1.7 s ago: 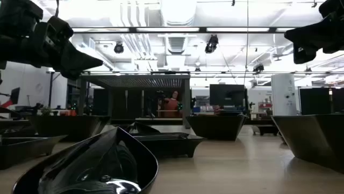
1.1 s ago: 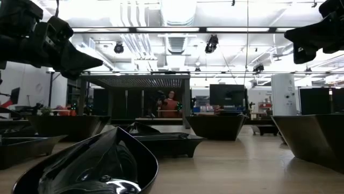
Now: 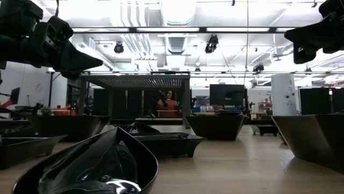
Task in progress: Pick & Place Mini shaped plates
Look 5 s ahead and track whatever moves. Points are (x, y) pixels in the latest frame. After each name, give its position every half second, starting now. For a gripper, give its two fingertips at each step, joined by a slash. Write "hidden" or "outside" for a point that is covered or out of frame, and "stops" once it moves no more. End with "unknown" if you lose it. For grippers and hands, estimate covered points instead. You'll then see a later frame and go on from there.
robot's left gripper: (101, 64)/(101, 64) (101, 64)/(101, 64) (101, 68)/(101, 68) (107, 49)/(107, 49) (109, 34)/(109, 34) (109, 32)/(109, 32) (109, 30)/(109, 30) stops
robot's right gripper: (285, 35)/(285, 35) (285, 24)/(285, 24) (277, 27)/(277, 27) (271, 36)/(271, 40) (249, 31)/(251, 38) (261, 50)/(267, 56) (288, 79)/(294, 81) (283, 109)/(292, 113) (284, 124)/(294, 127) (282, 126)/(290, 129) (286, 130)/(291, 132)

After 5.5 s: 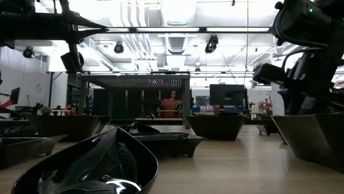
small black rectangular plate: (270, 129) (267, 124) (260, 93) (246, 66) (231, 41) (212, 51) (193, 61) (179, 68) (176, 71) stops
robot's right gripper: (288, 131)/(290, 132) (282, 121)/(282, 121) (272, 95)/(272, 95) (256, 61)/(256, 61) (238, 44)/(238, 44) (212, 48)/(212, 49) (192, 63)/(192, 63) (184, 69)/(184, 69) (182, 73)/(182, 73) stops

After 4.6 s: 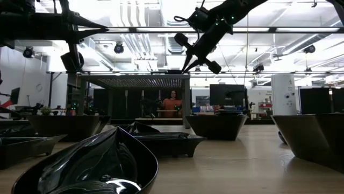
robot's right gripper: (181, 73)/(181, 73) (182, 74)/(182, 74) (182, 74)/(182, 74) (181, 71)/(184, 74) (193, 63)/(196, 66) (206, 64)/(211, 68) (226, 84)/(231, 87) (221, 105)/(229, 108) (220, 118)/(227, 121) (218, 122)/(224, 125) (218, 125)/(223, 127)

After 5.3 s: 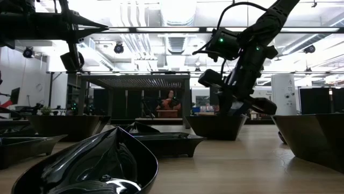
small black shaped plate: hidden hidden hidden (169, 39) (174, 60) (174, 64) (174, 65) (174, 66) (171, 69) stops
robot's right gripper: (221, 127)/(224, 128) (220, 125)/(220, 125) (193, 80)/(193, 80) (172, 40)/(172, 40) (181, 67)/(181, 67) (182, 68)/(182, 68) (180, 69)/(180, 69) (180, 69)/(180, 69) (179, 69)/(181, 70) (174, 68)/(176, 69) (179, 72)/(180, 73)

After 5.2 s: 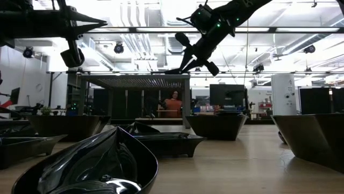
robot's left gripper: (107, 23)/(107, 23) (107, 23)/(107, 23) (107, 23)/(107, 23) (107, 23)/(107, 23) (107, 23)/(107, 23) (107, 23)/(107, 23) (107, 23)/(107, 23) (107, 21)/(107, 20) (101, 9)/(101, 9) (96, 3)/(96, 3) (95, 2)/(95, 2)
robot's right gripper: (179, 72)/(180, 73) (179, 72)/(180, 73) (178, 72)/(180, 73) (176, 67)/(182, 73) (173, 47)/(180, 55) (172, 28)/(178, 38) (172, 6)/(178, 19) outside/(184, 4) (184, 32)/(201, 47) (169, 103)/(189, 116) (182, 116)/(198, 124)

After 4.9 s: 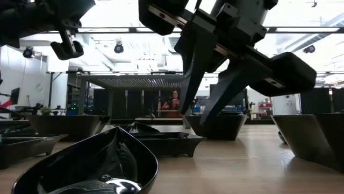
black footed rectangular plate: (164, 145) (164, 145) (164, 145) (164, 145) (155, 135) (144, 122) (131, 148) stops
large black angular bowl: (321, 141) (321, 141) (321, 141) (321, 141) (320, 132) (319, 120) (325, 140) stops
robot's left gripper: (96, 3)/(96, 3) (86, 2)/(86, 2) (72, 20)/(72, 20) (65, 25)/(65, 25) (65, 26)/(65, 26) stops
robot's right gripper: (183, 115)/(200, 123) (180, 115)/(196, 123) (177, 115)/(193, 123) (180, 115)/(194, 122) (189, 126)/(202, 132) (175, 140)/(190, 147) (147, 109)/(159, 117) (139, 107)/(148, 113) (142, 111)/(150, 116) (131, 104)/(137, 109) (140, 114)/(147, 120)

